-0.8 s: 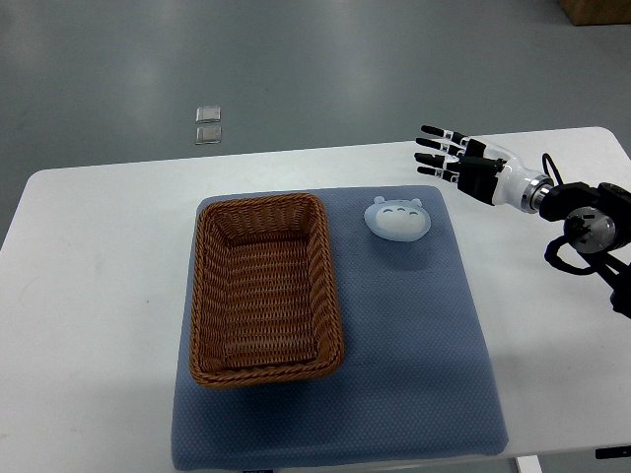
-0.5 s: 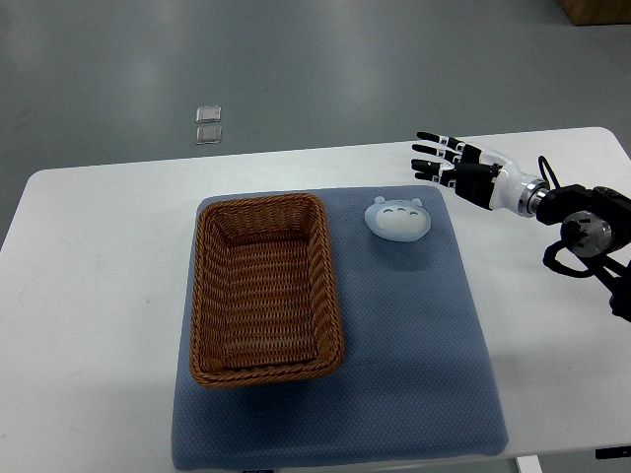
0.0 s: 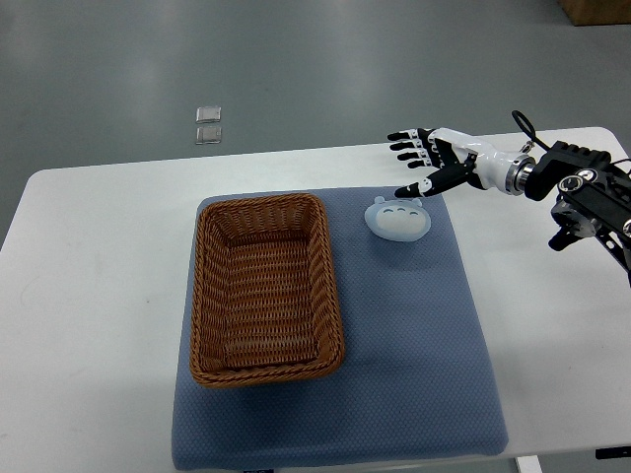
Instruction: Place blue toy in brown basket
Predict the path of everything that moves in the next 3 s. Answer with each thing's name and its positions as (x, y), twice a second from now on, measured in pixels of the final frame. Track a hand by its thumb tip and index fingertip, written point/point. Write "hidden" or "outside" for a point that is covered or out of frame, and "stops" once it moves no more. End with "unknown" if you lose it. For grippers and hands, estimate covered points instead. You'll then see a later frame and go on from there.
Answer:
light blue plush toy: (397, 220) (397, 220) (396, 217) (385, 209) (313, 242) (255, 275) (252, 299)
white and black robot hand: (397, 193)/(388, 137) (393, 238)/(360, 185) (402, 238)/(375, 192) (386, 218)/(382, 181) (317, 252)/(303, 215) (264, 276)/(236, 236) (270, 266)/(224, 208)

